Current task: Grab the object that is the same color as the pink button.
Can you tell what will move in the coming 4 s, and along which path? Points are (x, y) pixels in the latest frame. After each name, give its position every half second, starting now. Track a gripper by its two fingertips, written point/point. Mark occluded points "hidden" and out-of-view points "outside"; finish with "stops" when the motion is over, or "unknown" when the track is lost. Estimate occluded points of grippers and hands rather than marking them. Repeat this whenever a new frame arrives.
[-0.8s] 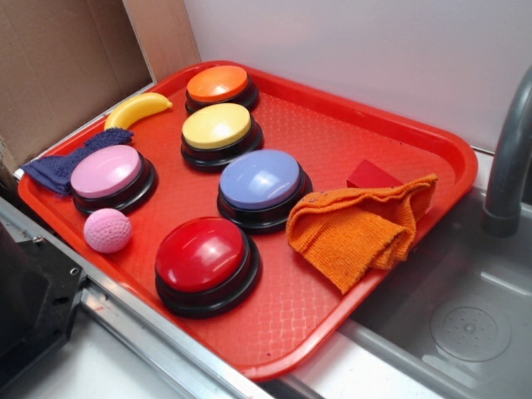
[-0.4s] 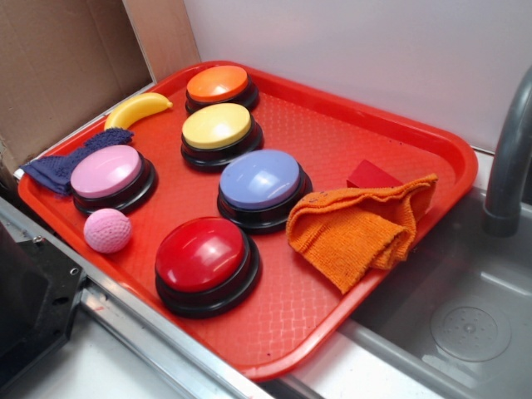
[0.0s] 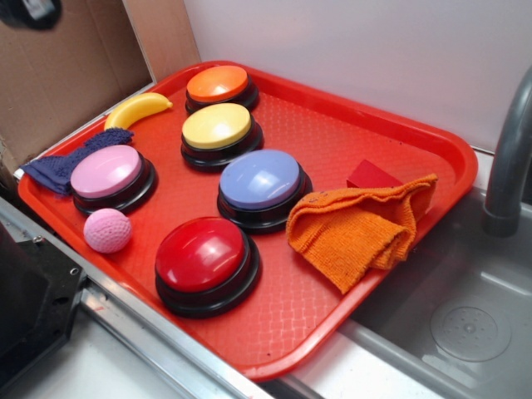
pink dimpled ball: (107, 231) (107, 231) (109, 232) (112, 233) (118, 235) (124, 237) (117, 205) (107, 166) (101, 142)
robot's right gripper: outside/(47, 24) (32, 121)/(88, 130) (35, 180)/(90, 191) (58, 211)/(113, 222) (72, 227)/(123, 239) (98, 228)/(136, 237) (112, 229)/(137, 236) (98, 198)/(120, 202) (98, 93)/(121, 93)

